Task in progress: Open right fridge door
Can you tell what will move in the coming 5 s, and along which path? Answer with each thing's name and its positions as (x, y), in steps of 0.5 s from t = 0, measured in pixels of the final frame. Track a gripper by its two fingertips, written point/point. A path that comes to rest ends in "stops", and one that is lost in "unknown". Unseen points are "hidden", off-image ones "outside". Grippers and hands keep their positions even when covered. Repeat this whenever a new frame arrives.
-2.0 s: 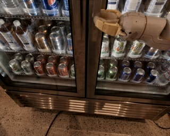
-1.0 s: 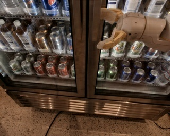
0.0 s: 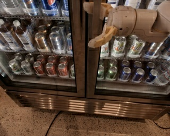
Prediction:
robot gripper: (84, 6)/(90, 45) (84, 7)/(84, 34) (84, 9)/(83, 22) (83, 10)/(83, 15) (80, 9)/(80, 12) (78, 9)/(78, 12) stops

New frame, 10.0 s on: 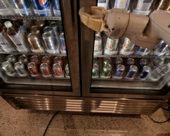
robot gripper: (80, 10)/(80, 13) (80, 10)/(80, 13) (80, 10)/(80, 13) (80, 10)/(80, 13) (80, 10)/(80, 13) (80, 10)/(80, 13) (80, 10)/(80, 13) (78, 12)/(78, 15) (76, 13)/(76, 16) stops

